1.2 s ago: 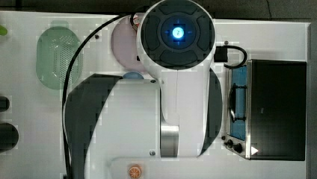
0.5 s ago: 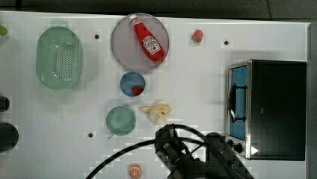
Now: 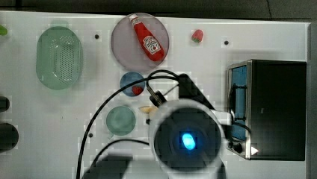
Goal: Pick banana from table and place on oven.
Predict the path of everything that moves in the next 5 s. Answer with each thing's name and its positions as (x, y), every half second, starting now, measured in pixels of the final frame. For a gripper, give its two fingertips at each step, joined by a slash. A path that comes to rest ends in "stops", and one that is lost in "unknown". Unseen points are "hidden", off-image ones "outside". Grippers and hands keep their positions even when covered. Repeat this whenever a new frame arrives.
peeled yellow toy banana: (157, 113) (157, 113) hidden hidden hidden hidden (164, 90) (198, 80) (246, 91) (278, 100) (274, 104)
gripper: (183, 131)/(162, 104) (174, 123)/(160, 104) (167, 118)/(153, 102) (163, 125)/(150, 111) (149, 115)/(143, 109) (154, 108)/(148, 102) (161, 106)/(154, 98) (198, 102)/(190, 90) (243, 113)/(235, 103) (289, 121)/(281, 113) (287, 127)/(273, 119)

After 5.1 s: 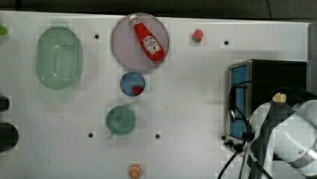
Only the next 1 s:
gripper: (288, 126)/(272, 117) (300, 116)/(274, 103) (310, 113)/(279, 97)

